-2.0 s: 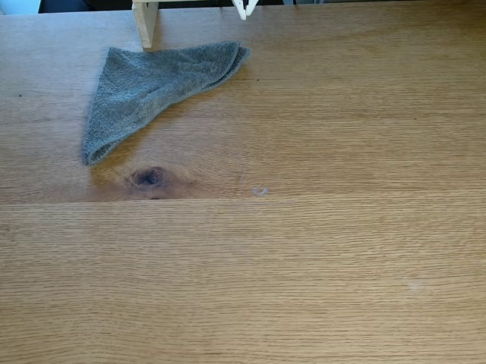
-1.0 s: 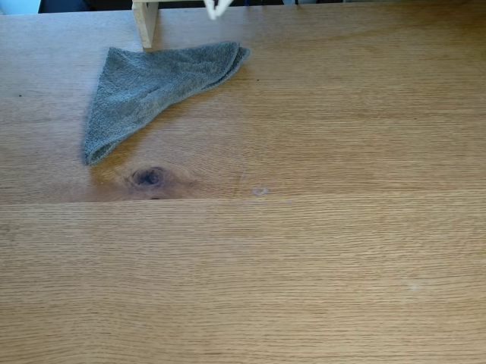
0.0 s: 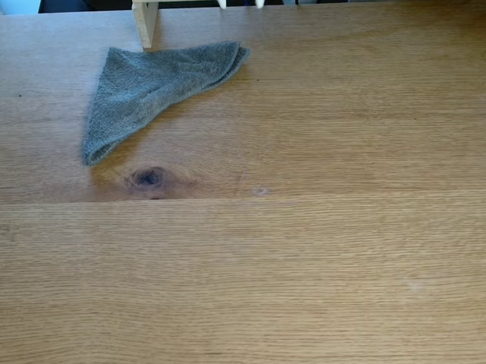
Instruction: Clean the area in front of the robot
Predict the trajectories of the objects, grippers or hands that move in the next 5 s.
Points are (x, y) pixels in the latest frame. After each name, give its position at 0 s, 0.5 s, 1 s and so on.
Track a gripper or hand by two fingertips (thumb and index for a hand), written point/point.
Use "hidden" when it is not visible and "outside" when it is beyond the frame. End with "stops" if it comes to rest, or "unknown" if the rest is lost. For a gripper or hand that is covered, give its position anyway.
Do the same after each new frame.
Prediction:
gray folded cloth: (149, 89) (149, 89) (149, 89) (149, 89) (144, 93) (137, 98) (138, 97) (138, 97) (137, 97) (138, 95) (149, 90)
white robot gripper: (223, 8)/(259, 8) (192, 32)/(236, 33) (161, 56)/(214, 58) (136, 75)/(192, 81) (133, 84)/(166, 95) (127, 90)/(137, 94) (109, 79)/(127, 82) (81, 79)/(130, 91) (81, 100)/(135, 114) (95, 112)/(122, 123) (113, 92)/(126, 99)
human hand: outside outside outside (437, 30)/(426, 57) (459, 29)/(455, 56) (483, 17)/(481, 41) outside (434, 2)/(410, 27) (425, 20)/(412, 50) (441, 26)/(436, 53) (481, 5)/(471, 24)

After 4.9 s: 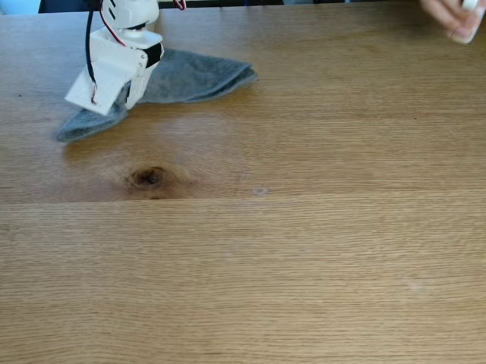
gray folded cloth: (152, 88) (137, 97) (240, 118) (304, 140) (308, 165) (257, 174) (269, 147) (307, 153) (242, 170) (207, 136) (139, 107)
white robot gripper: (115, 102)/(128, 108) (102, 50)/(115, 59) (217, 94)/(232, 89) (292, 144)/(307, 130) (306, 202)/(320, 189) (230, 202)/(246, 196) (257, 184)/(274, 178) (304, 191)/(319, 180) (204, 199)/(221, 193) (157, 139)/(173, 139) (97, 85)/(111, 83)
human hand: (481, 5)/(471, 24) outside outside outside outside outside outside outside (484, 72)/(484, 95) outside outside

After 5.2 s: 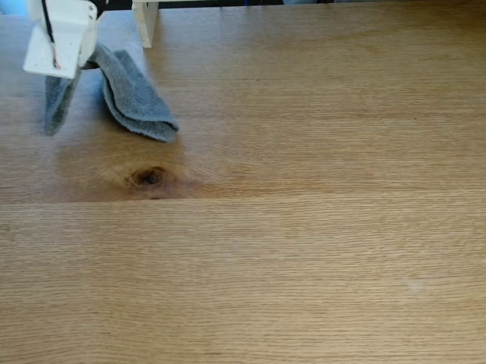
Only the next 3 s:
gray folded cloth: (112, 95) (130, 90) (142, 91) (135, 92) stops
white robot gripper: (73, 64)/(87, 61) (102, 73)/(129, 68) (90, 64)/(147, 83) (151, 51)/(184, 59) (230, 31)/(236, 27) (245, 14)/(250, 10) (245, 17)/(251, 12)
human hand: outside (447, 1)/(427, 7) (429, 0)/(417, 2) outside outside outside outside

